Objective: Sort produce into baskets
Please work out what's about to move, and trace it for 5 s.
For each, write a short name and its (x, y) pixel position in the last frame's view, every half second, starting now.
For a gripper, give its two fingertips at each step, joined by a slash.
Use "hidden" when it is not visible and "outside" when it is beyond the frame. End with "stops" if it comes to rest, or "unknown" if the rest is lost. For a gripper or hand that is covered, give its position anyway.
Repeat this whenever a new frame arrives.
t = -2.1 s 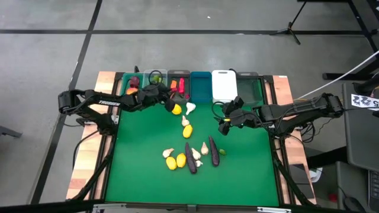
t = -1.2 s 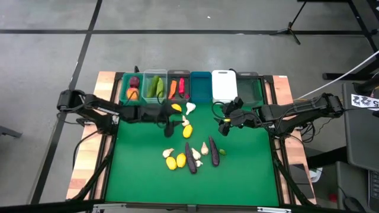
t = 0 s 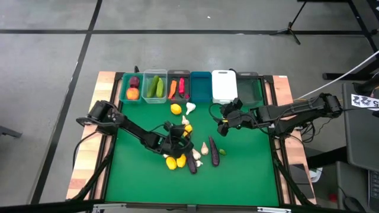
yellow lemon: (188, 131) (189, 132) (190, 132) (190, 129) (192, 110) (196, 92) (200, 87) (198, 89) (204, 94) stops
robot's left gripper: (186, 125)/(192, 131) (188, 127)/(194, 133) (188, 129)/(192, 133) (190, 129)/(193, 132) (193, 106)/(196, 110) (194, 86)/(198, 90) (199, 83)/(202, 86) (197, 84)/(200, 87) (198, 86)/(203, 93) (185, 110)/(184, 120) (182, 110)/(179, 119)

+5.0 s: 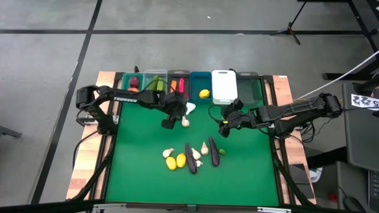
yellow lemon: hidden (176, 109) (176, 110) (175, 111) hidden (200, 87) (197, 73) (201, 75) (199, 77) (200, 82) (201, 84)
robot's left gripper: (182, 110)/(179, 119) (181, 107)/(178, 116) (178, 108)/(176, 116) (178, 113)/(176, 120) (191, 106)/(190, 113) (204, 81)/(206, 88) (198, 71)/(202, 76) (203, 72)/(206, 78) (201, 75)/(204, 80) (200, 74)/(204, 80) (201, 75)/(203, 83)

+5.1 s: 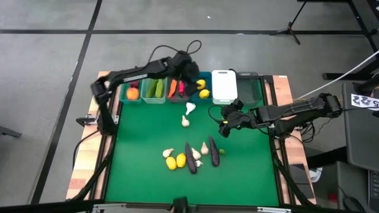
yellow lemon: (171, 163) (171, 163) (171, 163) (171, 163) (171, 163) (172, 164) (174, 162) (183, 135) (191, 106) (196, 88) (197, 86)
pinkish garlic bulb: (168, 153) (168, 153) (168, 153) (168, 153) (168, 153) hidden (163, 137) stops
robot's left gripper: (199, 77)/(201, 86) (186, 125)/(183, 136) (179, 156)/(176, 167) (174, 157)/(170, 167) (177, 161)/(172, 171) (175, 160)/(171, 169) (177, 161)/(176, 168) (189, 131)/(190, 138) (192, 95)/(196, 101) (197, 83)/(201, 88) (199, 84)/(202, 89)

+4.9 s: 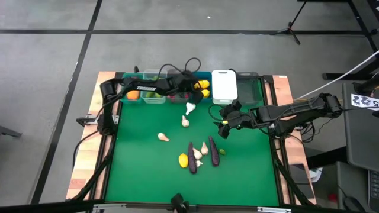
yellow lemon: (184, 160) (184, 160) (184, 160) (184, 160) (184, 160) (184, 160) (182, 161) (181, 162) (184, 151) (190, 131) (196, 109)
robot's left gripper: (198, 84)/(202, 89) (198, 85)/(202, 91) (197, 88)/(200, 97) (188, 121)/(185, 133) (191, 146)/(186, 157) (190, 156)/(184, 166) (186, 158)/(181, 167) (184, 160)/(179, 168) (184, 158)/(180, 165) (191, 135)/(189, 143) (199, 102)/(200, 110)

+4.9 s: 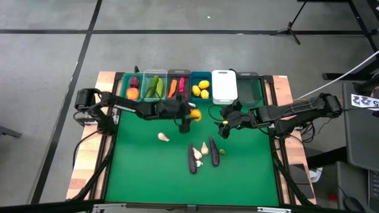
yellow lemon: (195, 115) (196, 87) (199, 78) (197, 76) (197, 80) (198, 83) (201, 86) stops
robot's left gripper: (198, 109)/(199, 117) (196, 79)/(200, 86) (199, 71)/(203, 77) (197, 71)/(201, 76) (198, 75)/(202, 81) (201, 78)/(203, 85) (201, 78)/(204, 87) (189, 117)/(185, 129) (194, 147)/(187, 156) (193, 154)/(184, 161) (194, 154)/(185, 159)
robot's right gripper: (214, 122)/(220, 112) (214, 122)/(220, 112) (214, 122)/(220, 112) (214, 122)/(220, 112) (215, 122)/(220, 112) (215, 123)/(221, 112) (215, 125)/(221, 115) (218, 136)/(222, 124) stops

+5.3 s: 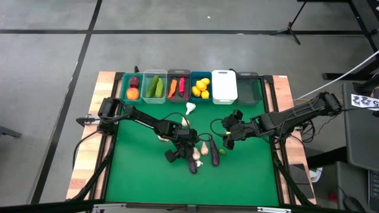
purple eggplant: (191, 159) (195, 156) (199, 130) (201, 112) (198, 110) (195, 111) (196, 111) (198, 111) (201, 112) (206, 113) (208, 111)
robot's left gripper: (192, 154)/(186, 158) (193, 151)/(190, 155) (195, 124)/(193, 130) (197, 107)/(197, 114) (196, 101)/(196, 108) (194, 108)/(194, 115) (198, 110)/(197, 117) (198, 109)/(198, 117) (198, 109)/(198, 116) (204, 111)/(204, 118) (205, 110)/(205, 117)
robot's right gripper: (217, 134)/(221, 123) (215, 132)/(219, 121) (211, 122)/(215, 109) (219, 117)/(223, 102) (229, 119)/(232, 102) (214, 119)/(215, 102) (203, 120)/(204, 102) (202, 121)/(204, 100) (202, 121)/(203, 101) (200, 119)/(202, 100) (200, 113)/(201, 105)

